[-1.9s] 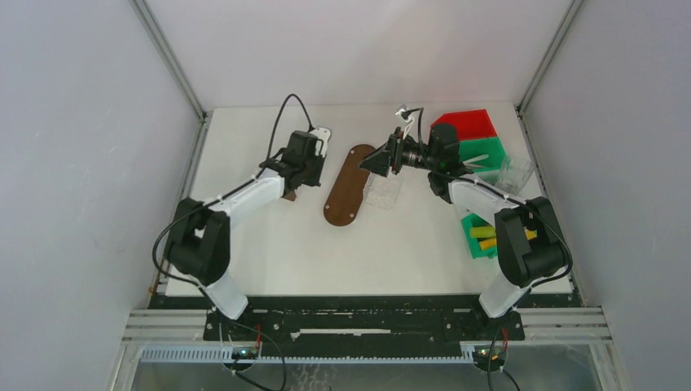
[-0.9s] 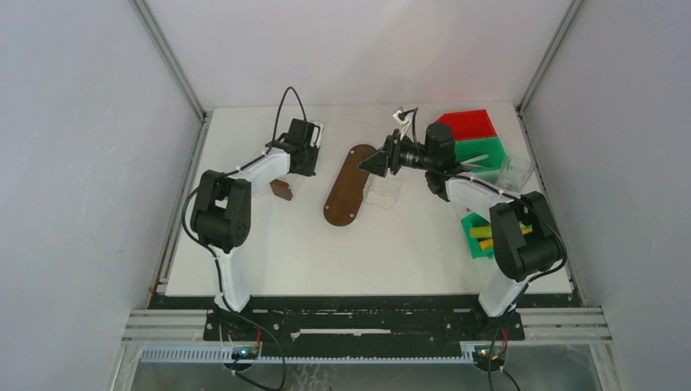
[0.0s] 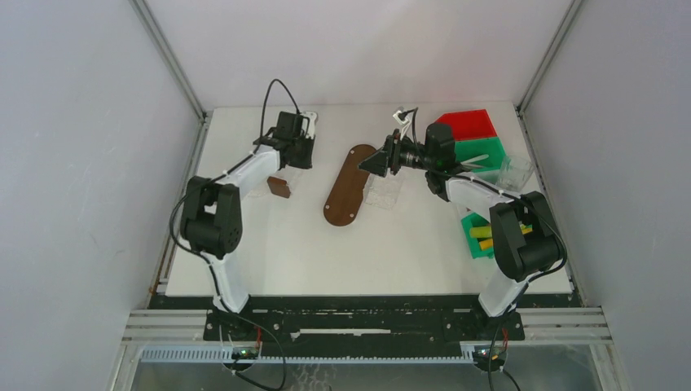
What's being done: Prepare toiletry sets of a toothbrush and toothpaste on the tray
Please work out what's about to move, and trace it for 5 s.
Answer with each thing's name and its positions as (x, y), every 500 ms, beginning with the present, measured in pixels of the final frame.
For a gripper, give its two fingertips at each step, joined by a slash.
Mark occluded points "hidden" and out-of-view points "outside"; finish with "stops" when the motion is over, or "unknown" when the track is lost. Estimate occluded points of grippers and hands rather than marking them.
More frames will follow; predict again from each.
robot's left gripper: (306, 163)/(310, 163) (273, 160)/(282, 158) (259, 177)/(261, 176) (268, 187)/(268, 187) (273, 185)/(273, 185) (269, 177)/(271, 176) (279, 125)/(302, 130) (315, 119)/(335, 135) (320, 147)/(338, 166) (327, 151)/(343, 171) (332, 148)/(347, 168)
robot's right gripper: (357, 166)/(363, 160) (357, 166)/(363, 161) (357, 166)/(363, 161) (357, 166)/(363, 161) (357, 166)/(363, 161) (357, 168)/(363, 162) (374, 155)/(392, 143) (432, 147)/(457, 144) (429, 153)/(452, 153) (437, 153)/(458, 154) (468, 155)/(492, 161)

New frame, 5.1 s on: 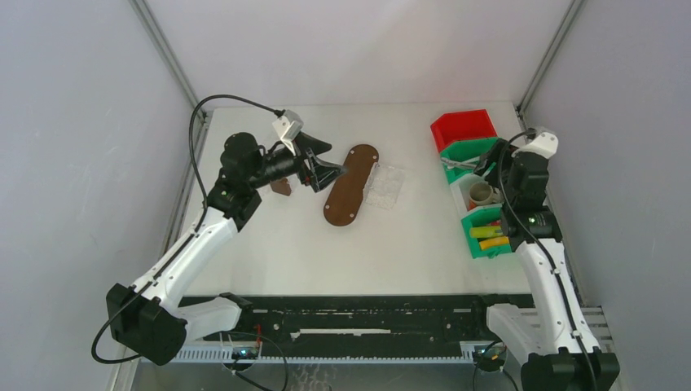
clear glass tumbler: hidden (514, 177) (514, 177) (514, 177) (514, 177) (514, 177) (514, 177) (517, 175) (511, 161) (450, 151) (389, 142)
robot's left gripper: (333, 147)/(348, 167) (333, 145)/(348, 166) (333, 147)/(348, 168) (331, 146)/(346, 169) (331, 148)/(346, 171) (331, 149)/(346, 172) (331, 149)/(346, 172) (331, 149)/(345, 172) (331, 150)/(345, 173) (321, 146)/(338, 167) (307, 143)/(325, 160)
robot's right gripper: (482, 155)/(507, 165) (489, 145)/(516, 153) (509, 135)/(531, 139) (496, 148)/(515, 150) (499, 157)/(514, 159) (499, 162)/(510, 163) (501, 165)/(505, 166) (507, 164)/(507, 164) (513, 141)/(513, 141) (424, 141)/(424, 141) (366, 128)/(366, 128)

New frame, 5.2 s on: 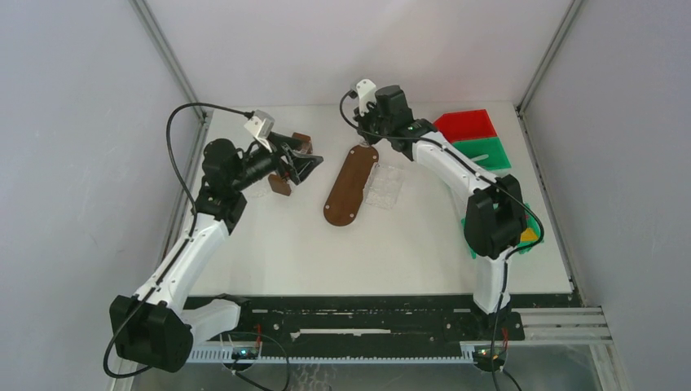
robot's left gripper: (303, 141)/(322, 157) (301, 140)/(319, 154) (302, 138)/(319, 153) (302, 140)/(319, 154) (302, 139)/(319, 153) (302, 138)/(319, 153) (302, 138)/(319, 153) (303, 139)/(320, 154) (304, 138)/(320, 154) (310, 152)/(327, 168) (353, 172)/(367, 186)
robot's right gripper: (360, 130)/(360, 130) (354, 141)/(354, 141) (357, 147)/(357, 147) (355, 151)/(356, 150) (348, 155)/(355, 148) (348, 153)/(352, 149) (344, 149)/(351, 143) (358, 143)/(369, 135) (430, 154)/(445, 153) (447, 161)/(461, 162) (441, 161)/(454, 158)

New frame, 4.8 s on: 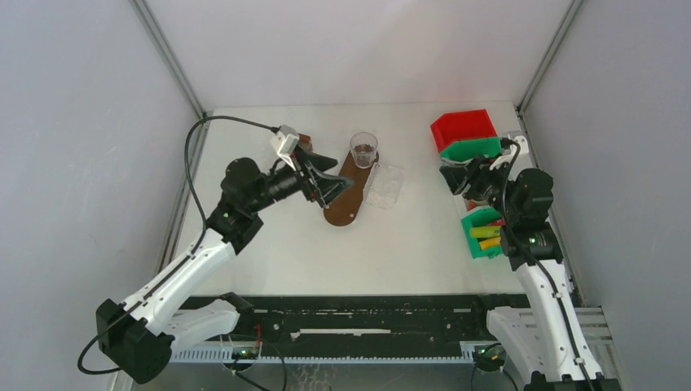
robot's left gripper: (338, 161)/(353, 179) (376, 170)/(391, 176) (430, 136)/(443, 139) (453, 173)/(465, 178) (463, 171)/(475, 174) (459, 183)/(471, 183) (465, 182)/(474, 182) (467, 189)/(475, 188) (468, 191)/(474, 190) stops
robot's right gripper: (441, 167)/(454, 165) (452, 134)/(467, 132) (458, 112)/(474, 108) (470, 113)/(486, 114) (475, 113)/(491, 115) (476, 116)/(492, 118) (475, 116)/(491, 118) (475, 117)/(491, 118) stops

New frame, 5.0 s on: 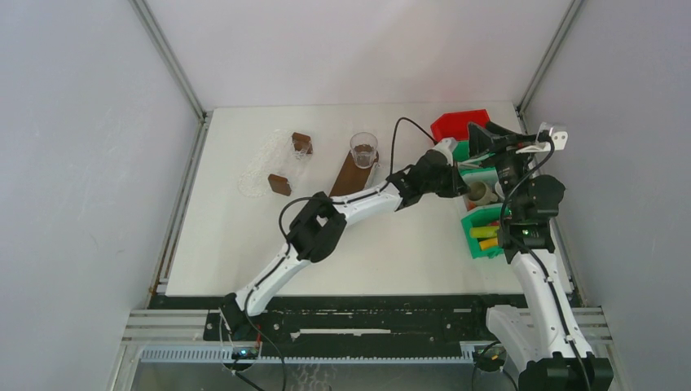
grey-beige mug: (478, 192) (476, 179) (458, 179) (412, 184) (342, 188) (336, 195) (338, 197) stops
robot's left gripper: (469, 189)/(469, 189) (468, 176)/(468, 176) (449, 175)/(449, 175) (403, 177)/(403, 177) (330, 185)/(330, 185) (324, 192)/(324, 192) (329, 195)/(329, 195) (325, 195)/(336, 196) (317, 157)/(343, 162) (352, 135)/(376, 148) (363, 131)/(385, 152)
robot's right gripper: (472, 121)/(488, 121) (468, 123)/(483, 121) (465, 126)/(480, 123) (463, 124)/(477, 119) (425, 143)/(438, 141) (422, 146)/(436, 143) (423, 145)/(437, 143) (424, 145)/(438, 142) (427, 149)/(442, 146) (444, 157)/(461, 157) (465, 161)/(482, 165)

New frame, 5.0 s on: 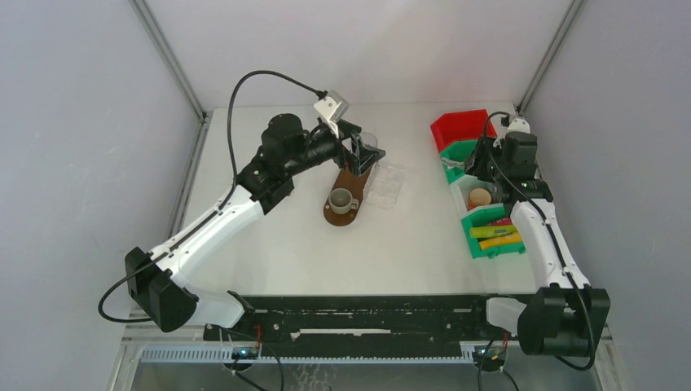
pale blue-white mug: (506, 191) (506, 191) (506, 191) (506, 191) (504, 190) (476, 189) (435, 189) (395, 190) (367, 220) (341, 248) (339, 247)
robot's left gripper: (363, 130)/(385, 152) (357, 150)/(377, 175) (355, 152)/(373, 176) (356, 153)/(374, 176) (355, 151)/(373, 175) (354, 149)/(372, 173) (338, 144)/(359, 164) (298, 143)/(321, 153) (299, 143)/(320, 151) (301, 148)/(322, 154) (300, 150)/(321, 156)
robot's right gripper: (465, 161)/(482, 165) (486, 173)/(503, 177) (491, 183)/(502, 186) (495, 187)/(499, 188) (498, 185)/(498, 185) (491, 167)/(491, 167) (447, 164)/(447, 164) (396, 191)/(396, 191) (361, 234)/(361, 234) (339, 251)/(339, 251) (337, 255)/(335, 237)

